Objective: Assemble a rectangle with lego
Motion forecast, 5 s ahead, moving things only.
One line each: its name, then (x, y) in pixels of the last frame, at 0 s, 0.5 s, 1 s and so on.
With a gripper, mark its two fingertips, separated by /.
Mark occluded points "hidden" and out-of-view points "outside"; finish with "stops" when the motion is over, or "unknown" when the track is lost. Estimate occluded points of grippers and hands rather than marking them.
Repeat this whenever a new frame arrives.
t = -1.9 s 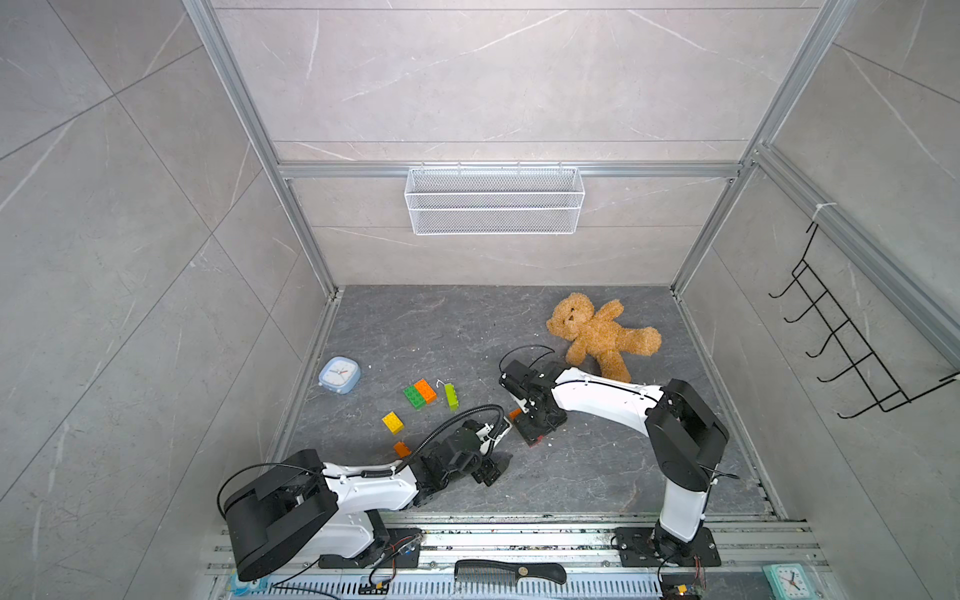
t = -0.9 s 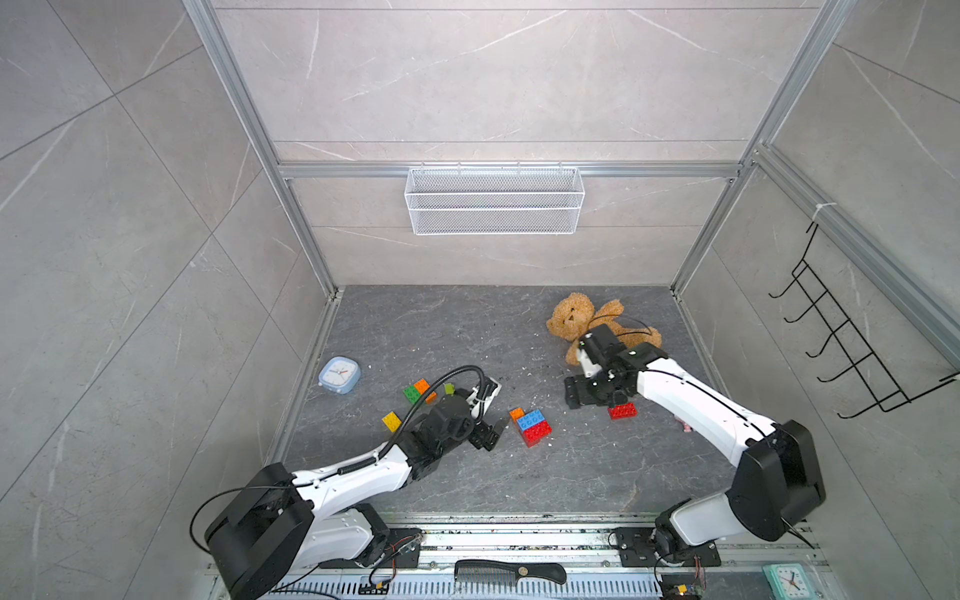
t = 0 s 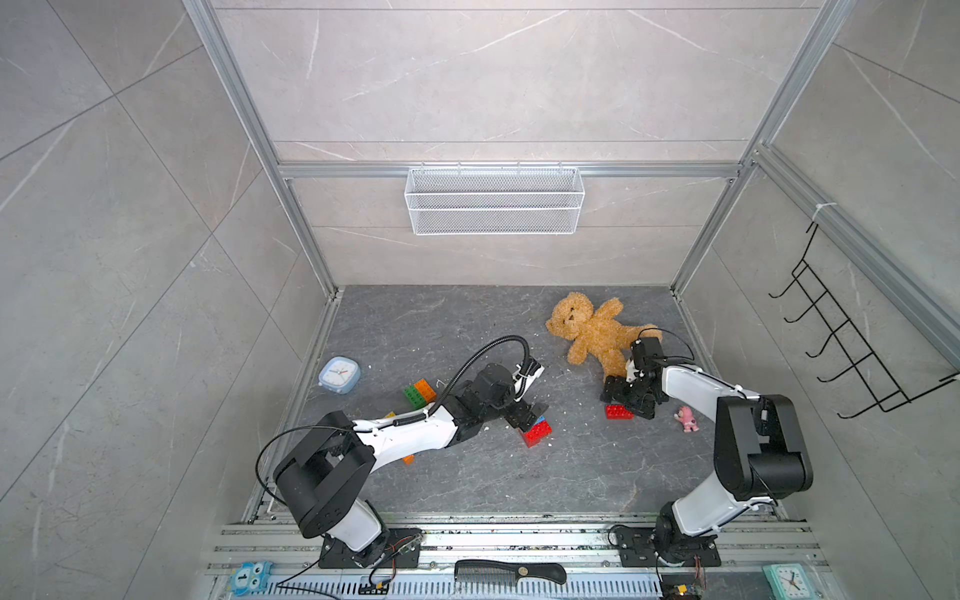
red lego brick: (618, 411) (595, 412) (595, 412) (595, 413) (594, 411) (594, 411) (594, 411) (594, 411) (594, 411) (587, 408) (547, 398)
robot's left gripper: (524, 382)/(548, 407) (506, 377)/(531, 399) (503, 379)/(528, 401) (500, 381)/(526, 403) (500, 382)/(526, 403) (501, 382)/(526, 403) (501, 382)/(526, 403) (500, 382)/(526, 403) (500, 381)/(525, 402) (480, 381)/(507, 398) (468, 408)/(494, 423)
robot's right gripper: (601, 399)/(629, 411) (587, 407)/(619, 416) (583, 404)/(612, 418) (583, 407)/(609, 419) (581, 403)/(608, 414) (581, 402)/(610, 415) (583, 400)/(609, 414) (583, 402)/(608, 415) (584, 404)/(609, 416) (580, 405)/(603, 412) (524, 394)/(545, 386)

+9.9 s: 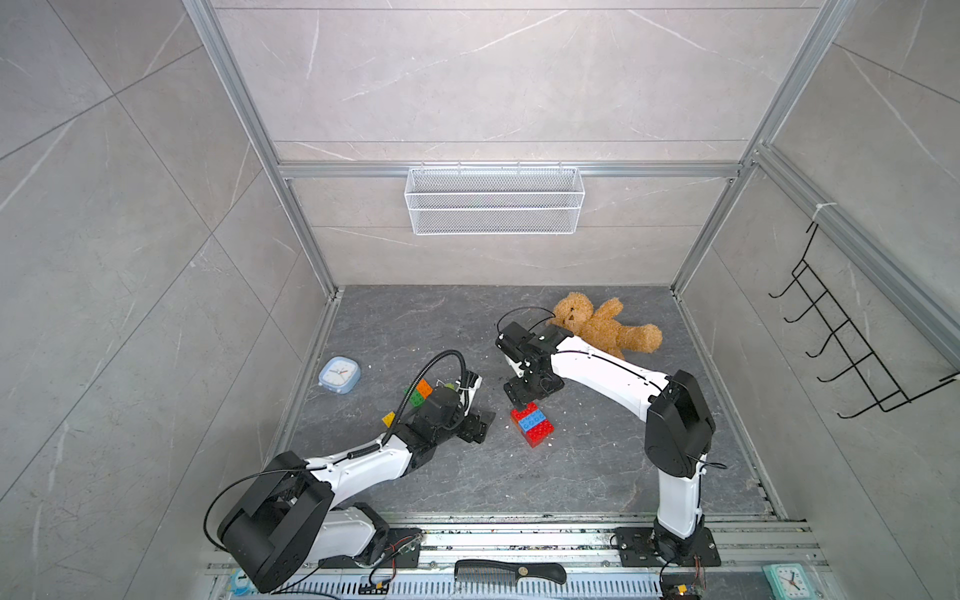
red lego brick: (525, 411) (525, 411) (523, 411) (522, 409) (516, 406) (511, 403) (511, 403) (510, 405) (511, 408) (522, 405) (545, 394)
red lego brick: (538, 433) (538, 433) (538, 433) (538, 433) (535, 424) (533, 417) (533, 417) (531, 423) (534, 422) (546, 415) (569, 402)
blue lego brick: (533, 421) (533, 421) (533, 421) (531, 420) (526, 413) (523, 408) (523, 408) (521, 411) (522, 412) (534, 407) (557, 396)
orange lego brick: hidden hidden hidden hidden (510, 417) (510, 417) (510, 417) (509, 418) (510, 421) (522, 418) (546, 408)
robot's left gripper: (467, 400)/(495, 415) (468, 400)/(495, 415) (473, 381)/(499, 393) (509, 385)/(524, 387) (512, 397)/(526, 397) (500, 399)/(514, 396) (503, 397)/(515, 394) (502, 409)/(511, 406) (501, 412)/(510, 410) (520, 413)/(525, 412) (542, 398)/(548, 397)
robot's right gripper: (518, 405)/(544, 391) (520, 416)/(544, 403) (532, 407)/(562, 402) (531, 434)/(551, 448) (530, 415)/(541, 422) (528, 415)/(545, 423) (530, 404)/(548, 415) (526, 419)/(541, 426) (522, 425)/(537, 429) (540, 420)/(554, 422) (562, 402)/(576, 404)

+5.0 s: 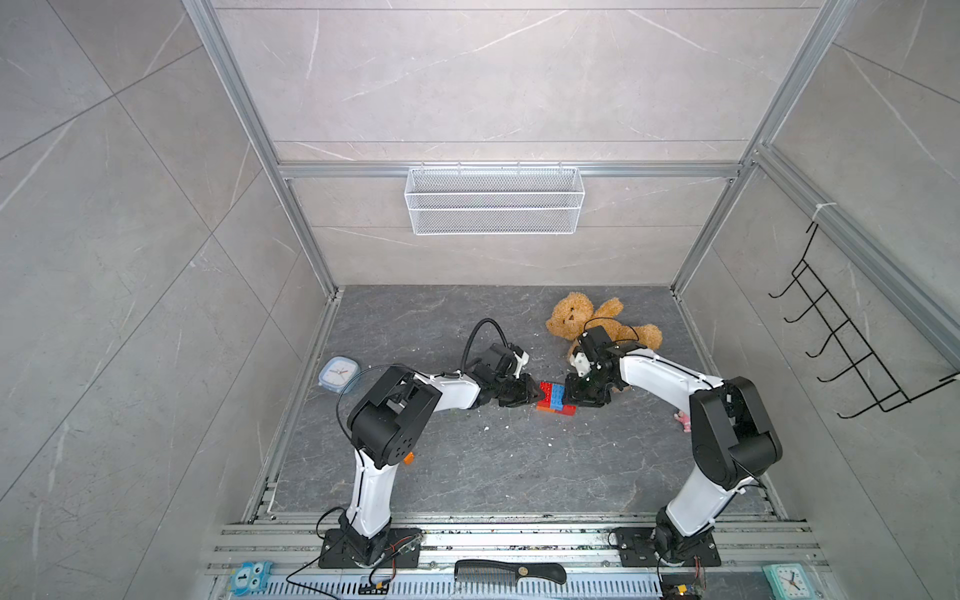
orange lego brick: (403, 451) (403, 451) hidden (403, 451) (403, 451) (403, 451) (403, 451) (415, 445) (457, 419) (493, 400) (510, 396)
robot's left gripper: (542, 398)/(548, 397) (549, 389)/(554, 387) (555, 397)/(563, 395) (527, 392)/(540, 388) (413, 397)/(438, 388) (397, 395)/(418, 382) (388, 444)/(409, 425) (405, 454)/(415, 445) (425, 441)/(431, 437) (499, 391)/(504, 392) (514, 395)/(519, 397)
robot's right gripper: (562, 402)/(576, 404) (568, 393)/(585, 393) (564, 386)/(585, 385) (556, 368)/(578, 370) (466, 415)/(490, 407) (457, 423)/(480, 414) (449, 431)/(472, 419) (462, 423)/(485, 413) (483, 414)/(506, 408) (507, 386)/(529, 390) (500, 384)/(520, 388)

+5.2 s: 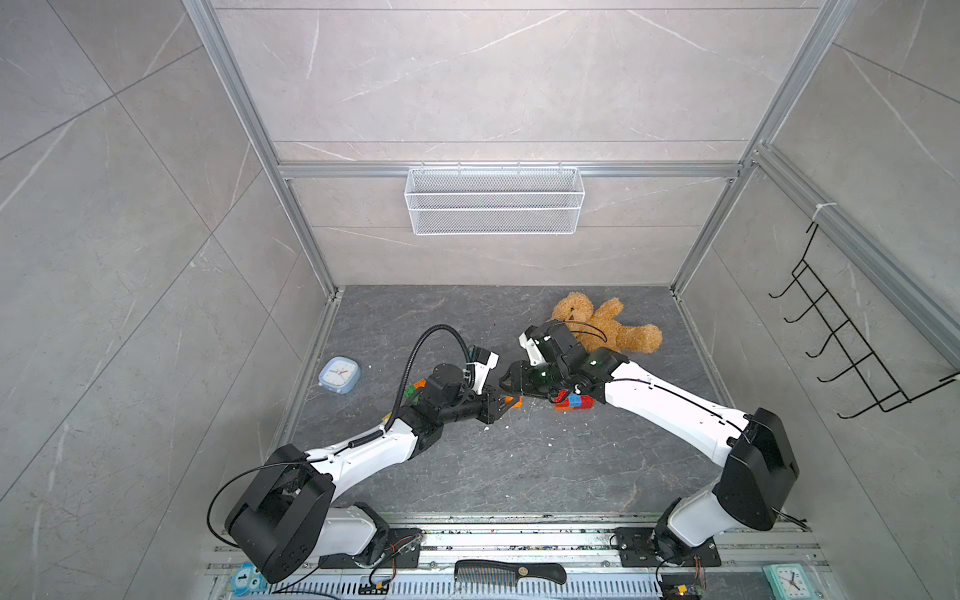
orange lego brick: (511, 397) (514, 396) (505, 410) (498, 422) (498, 423) (498, 424) hidden hidden hidden hidden hidden
yellow lego brick: (393, 423) hidden hidden hidden hidden (396, 425) (422, 432) (447, 439) (492, 422) (503, 418) (502, 418)
robot's left gripper: (514, 396)/(518, 398) (497, 394)/(510, 398) (416, 394)/(433, 389) (387, 421)/(409, 407) (386, 433)/(407, 417) (387, 421)/(402, 409) (394, 417)/(403, 410) (441, 429)/(451, 423) (491, 408)/(501, 403) (498, 414)/(509, 407) (456, 397)/(471, 384)
robot's right gripper: (500, 385)/(517, 388) (505, 384)/(518, 386) (483, 417)/(495, 412) (486, 422)/(505, 411) (487, 408)/(509, 398) (488, 427)/(509, 418) (498, 428)/(509, 422) (536, 433)/(547, 428) (553, 428)/(565, 424) (555, 438)/(567, 434) (528, 457)/(539, 449)

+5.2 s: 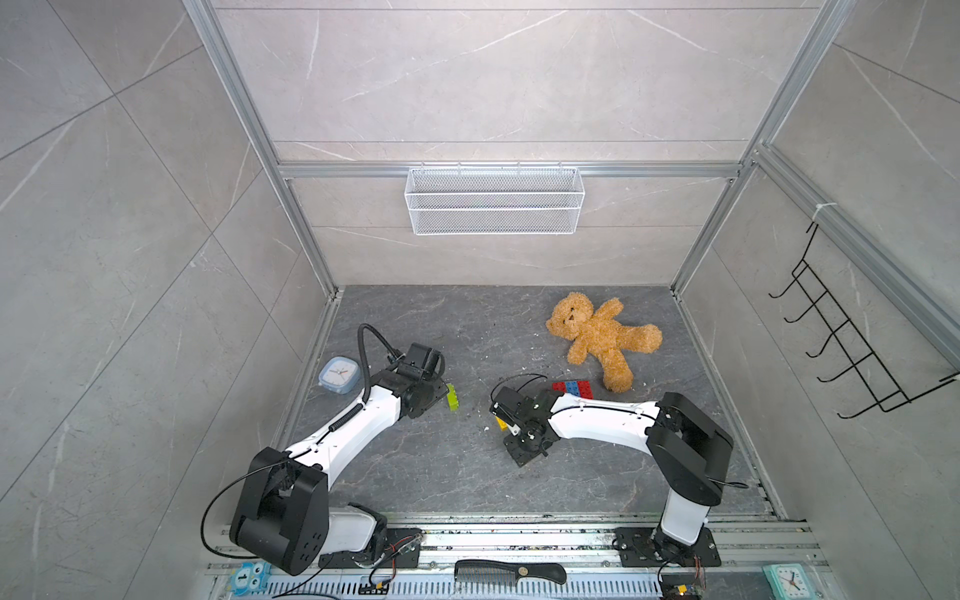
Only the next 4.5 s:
robot's left gripper: (428, 399)/(443, 387) (431, 399)/(446, 389) (422, 401)/(438, 392) (423, 401)/(438, 393) (423, 401)/(439, 393) (423, 401)/(439, 393) (423, 401)/(439, 393) (414, 372)/(436, 366) (396, 396)/(417, 386) (392, 401)/(410, 390)
robot's right gripper: (515, 457)/(530, 447) (515, 452)/(527, 446) (507, 444)/(519, 438) (507, 442)/(518, 436) (507, 438)/(518, 432) (507, 437)/(518, 431) (503, 438)/(523, 428) (508, 373)/(532, 367) (456, 401)/(479, 389) (438, 400)/(456, 391)

